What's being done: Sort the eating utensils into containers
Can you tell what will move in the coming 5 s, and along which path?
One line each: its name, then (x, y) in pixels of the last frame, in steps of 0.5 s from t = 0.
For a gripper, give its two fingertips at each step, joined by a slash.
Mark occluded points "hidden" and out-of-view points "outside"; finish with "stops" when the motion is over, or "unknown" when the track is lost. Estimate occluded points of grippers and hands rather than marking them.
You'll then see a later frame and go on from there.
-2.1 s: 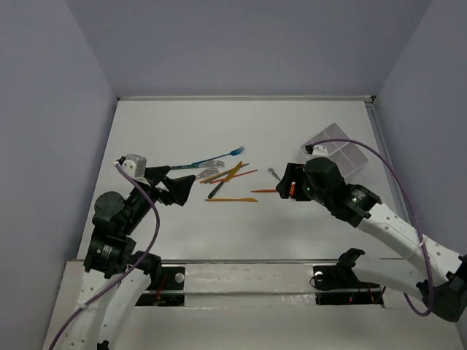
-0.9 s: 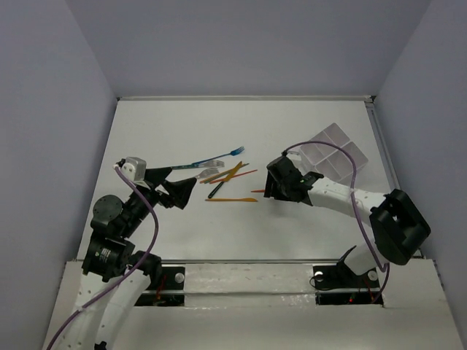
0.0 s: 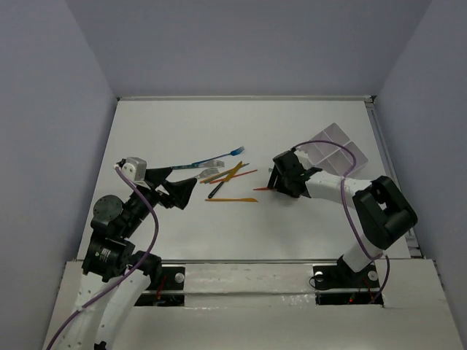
orange plastic spoon: (277, 187) (279, 186) (284, 188) (283, 188) (282, 185) (281, 179) (338, 117) (349, 108) (343, 113) hidden hidden
robot's right gripper: (271, 185)/(287, 189) (274, 184)/(287, 187) (279, 189)/(283, 190) (280, 190)/(283, 191) (280, 187)/(281, 187) (283, 176)/(283, 176) (342, 116)/(342, 116) (350, 108)/(350, 108) (344, 113)/(344, 113) (336, 118)/(346, 120) (322, 116)/(341, 120)

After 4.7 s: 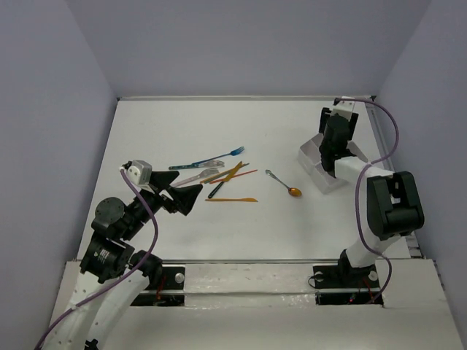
iridescent metal spoon: (284, 183) (284, 183) (284, 183) (284, 183) (284, 182) (286, 182) (287, 182) (285, 188) stops
robot's right gripper: (332, 118)/(349, 121) (292, 140)/(308, 142) (266, 198)/(284, 203) (269, 187)/(286, 194) (274, 179)/(284, 183) (271, 170)/(285, 172) (265, 172)/(280, 173) (255, 186)/(267, 184) (260, 192)/(279, 189) (278, 197)/(297, 200) (275, 190)/(289, 194)

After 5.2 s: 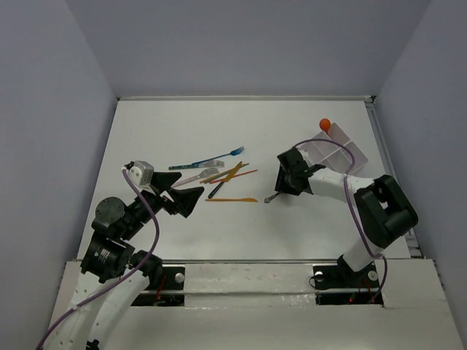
iridescent metal spoon: (283, 190) (285, 190) (285, 189) (286, 192) (311, 160) (336, 128) (339, 122) hidden hidden hidden (331, 139)
robot's left gripper: (182, 173)/(204, 186) (182, 173)/(204, 186) (182, 173)/(204, 186) (183, 173)/(204, 187) (182, 173)/(204, 186) (182, 173)/(204, 186) (182, 173)/(204, 186) (182, 173)/(204, 186) (181, 172)/(204, 184) (181, 175)/(202, 174) (175, 180)/(192, 182)
robot's right gripper: (278, 188)/(286, 190) (283, 190)/(286, 190) (283, 188)/(286, 188) (286, 191)/(286, 191) (322, 129)/(322, 129) (350, 114)/(350, 114) (345, 115)/(345, 115) (341, 118)/(344, 118) (330, 115)/(344, 117) (288, 154)/(299, 153) (283, 174)/(292, 171)

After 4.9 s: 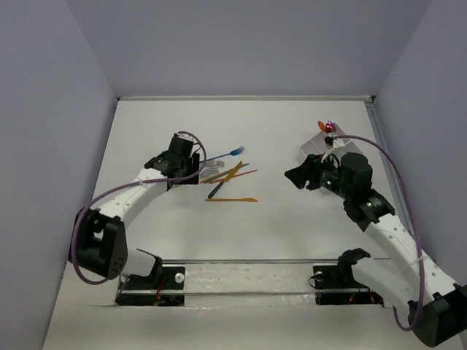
pink-handled metal fork: (191, 178) (191, 177) (193, 174) (195, 174) (202, 170) (221, 163) (238, 165) (237, 163) (236, 163) (241, 167) (245, 167)
green-handled metal fork: (196, 166) (196, 166) (196, 165) (176, 147) (162, 137) stops
blue fork: (218, 156) (218, 156) (218, 156) (212, 142) (208, 133) stops
robot's left gripper: (175, 178)/(193, 179) (174, 176)/(190, 179) (182, 178)/(191, 180) (190, 180)/(191, 180) (200, 177)/(201, 178) (218, 173)/(219, 173) (239, 177)/(240, 178) (236, 176)/(237, 177) (234, 175)/(235, 175) (238, 179)/(239, 180) (241, 182)/(242, 183)
robot's right gripper: (284, 173)/(293, 170) (281, 179)/(289, 176) (281, 180)/(289, 177) (281, 180)/(289, 177) (279, 179)/(288, 177) (254, 183)/(266, 179) (230, 177)/(242, 173) (231, 172)/(236, 171) (227, 170)/(237, 168) (232, 160)/(245, 157) (230, 163)/(239, 161)

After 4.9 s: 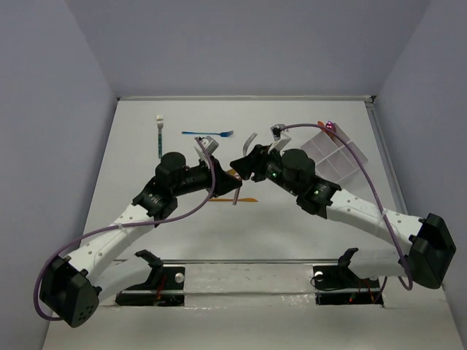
pink-handled metal fork: (242, 168) (258, 162) (299, 149) (359, 122) hidden hidden hidden (339, 144) stops
robot's left gripper: (241, 182)/(242, 182) (240, 180)/(242, 182) (219, 173)/(237, 186) (196, 175)/(217, 190) (191, 177)/(212, 193) (191, 178)/(213, 193) (193, 177)/(214, 192) (192, 176)/(215, 186) (171, 153)/(194, 149) (157, 148)/(173, 143) (158, 140)/(169, 138)
robot's right gripper: (231, 161)/(240, 160) (237, 160)/(238, 160) (300, 132)/(301, 133) (368, 120)/(369, 121) (371, 117)/(373, 117) (367, 123)/(369, 123) (355, 126)/(375, 132) (350, 118)/(376, 126) (290, 152)/(314, 154) (276, 178)/(295, 174) (268, 188)/(286, 182)

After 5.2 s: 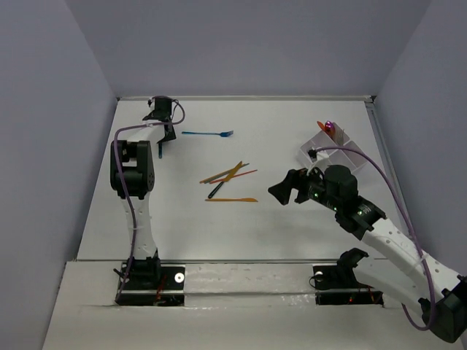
green-handled metal fork: (160, 136) (160, 136) (161, 137) (207, 143) (236, 153) (247, 161) (255, 160) (268, 150) (339, 131) (358, 124) (362, 123)
robot's left gripper: (159, 141)/(167, 139) (155, 142)/(164, 140) (162, 142)/(163, 142) (203, 140)/(205, 140) (236, 162)/(237, 163) (244, 169)/(246, 170) (250, 169)/(252, 170) (249, 167)/(260, 172) (212, 164)/(236, 176) (194, 170)/(218, 182) (192, 172)/(217, 183)
robot's right gripper: (268, 189)/(285, 183) (267, 190)/(284, 183) (262, 187)/(279, 182) (247, 169)/(260, 166) (243, 159)/(256, 158) (244, 156)/(253, 156) (244, 159)/(249, 160) (255, 155)/(255, 155) (332, 124)/(333, 125) (374, 124)/(375, 125) (375, 122)/(376, 123)

